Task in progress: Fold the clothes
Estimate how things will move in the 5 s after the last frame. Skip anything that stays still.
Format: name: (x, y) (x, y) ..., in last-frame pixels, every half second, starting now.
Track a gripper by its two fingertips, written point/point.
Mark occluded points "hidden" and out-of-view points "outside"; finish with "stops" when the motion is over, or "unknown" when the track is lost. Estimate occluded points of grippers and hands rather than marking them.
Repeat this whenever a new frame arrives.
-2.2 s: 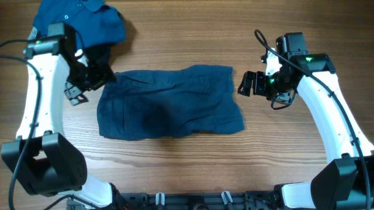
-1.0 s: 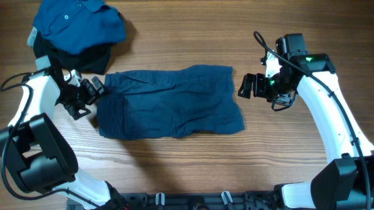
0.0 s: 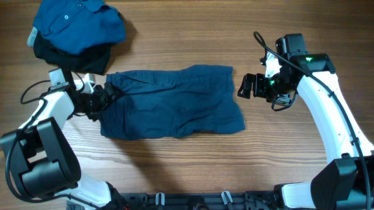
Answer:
dark blue shorts: (172, 103) (192, 100) (170, 99) (163, 98) (176, 98) (189, 98) (202, 98) (216, 98) (224, 98) stops
robot's left gripper: (112, 109)/(126, 95) (134, 109)/(134, 109) (123, 106)/(123, 106) (88, 90)/(88, 89) (113, 79)/(113, 79) (149, 78)/(149, 78) (175, 74)/(175, 74) (199, 75)/(199, 75) (216, 79)/(217, 79) (224, 80)/(227, 80) (229, 74)/(246, 72)
robot's right gripper: (240, 94)/(266, 99) (238, 92)/(264, 97) (238, 94)/(265, 98) (238, 93)/(265, 98) (237, 90)/(262, 95) (232, 96)/(256, 102) (231, 99)/(255, 106) (228, 99)/(251, 106) (229, 98)/(252, 106) (232, 99)/(256, 108) (251, 96)/(274, 109)

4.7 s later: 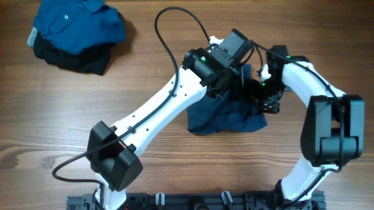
dark blue shorts: (225, 99) (225, 98) (225, 98) (225, 98) (232, 98) (237, 98) (237, 98) (237, 98) (236, 97) (236, 97) (240, 97)
robot's left gripper: (229, 79)/(232, 79) (226, 74)/(251, 71) (179, 69)/(209, 60) (131, 77)/(159, 62) (130, 79)/(158, 64) (129, 79)/(157, 63) (129, 79)/(157, 64) (129, 79)/(157, 64) (130, 78)/(158, 63) (131, 81)/(159, 66) (131, 88)/(158, 74)
robot's right gripper: (238, 99)/(260, 110) (254, 94)/(278, 107) (247, 90)/(270, 98) (206, 86)/(206, 86) (199, 99)/(199, 99) (215, 91)/(216, 92) (225, 100)/(227, 100) (219, 115)/(220, 116) (220, 94)/(223, 95) (221, 68)/(226, 69) (232, 76)/(236, 81)

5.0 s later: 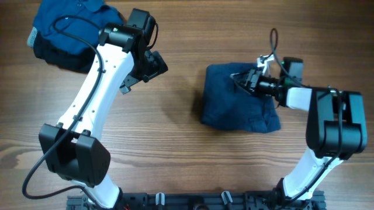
dark blue shorts: (240, 97) (241, 96) (241, 96) (241, 97) (241, 97) (240, 96) (240, 96) (240, 96) (240, 96) (245, 96) (247, 96)
robot's left gripper: (131, 88)/(158, 74) (145, 79)/(173, 68) (163, 86)/(191, 79) (144, 86)/(170, 74) (140, 87)/(165, 74) (157, 81)/(181, 71) (185, 93)/(208, 89) (191, 99)/(214, 96) (202, 99)/(223, 96) (215, 102)/(229, 99) (221, 102)/(221, 102)
robot's right gripper: (232, 76)/(236, 81) (254, 53)/(256, 51) (253, 65)/(256, 69) (207, 80)/(217, 88) (205, 86)/(213, 96) (222, 86)/(236, 86) (266, 80)/(298, 90) (267, 86)/(301, 95) (268, 86)/(301, 95) (266, 87)/(299, 96) (263, 88)/(296, 97)

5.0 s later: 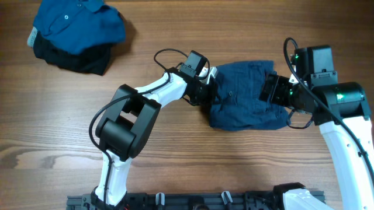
dark blue shorts: (247, 96) (227, 75) (180, 35) (128, 9) (102, 7) (83, 7) (85, 9) (87, 10) (87, 10) (87, 11) (84, 14)
robot's left gripper: (221, 102)/(221, 102) (203, 81)/(204, 81) (165, 33)/(165, 33) outside (65, 1)/(67, 0) outside (46, 25)/(64, 17) (66, 35)/(84, 17) (85, 36)/(94, 11) (92, 23)/outside (66, 38)/(74, 13)
robot's right gripper: (263, 88)/(296, 97) (263, 90)/(296, 99) (263, 90)/(295, 99) (262, 92)/(294, 101) (262, 93)/(294, 102) (261, 94)/(293, 104) (258, 95)/(290, 104) (258, 97)/(290, 106) (257, 101)/(288, 111) stops

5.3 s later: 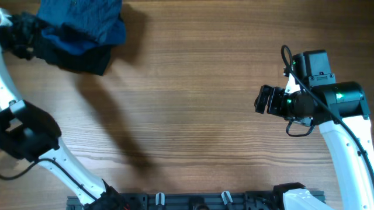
robot's left gripper: (42, 44)/(49, 24) outside outside (56, 19)/(56, 19) (41, 12)/(41, 12) outside (85, 18)/(85, 18) (47, 1)/(47, 1) (48, 3)/(49, 3) (58, 22)/(59, 21) (28, 21)/(42, 10)

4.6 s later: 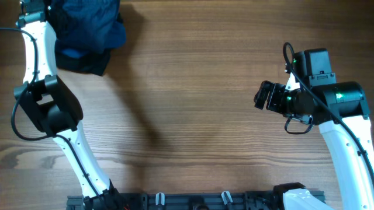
robot's left gripper: (56, 22)/(57, 21) (20, 12)/outside (61, 19)/(84, 1) (136, 73)/(163, 93) (135, 91)/(166, 118) stops
robot's right gripper: (256, 98)/(287, 109) (256, 98)/(287, 109) (263, 127)/(295, 137) (276, 160)/(306, 167) (276, 160)/(306, 166) (276, 160)/(306, 166) (290, 140)/(320, 145) (275, 102)/(305, 102) (265, 104)/(293, 101) (258, 109)/(288, 103) (254, 112)/(285, 104)

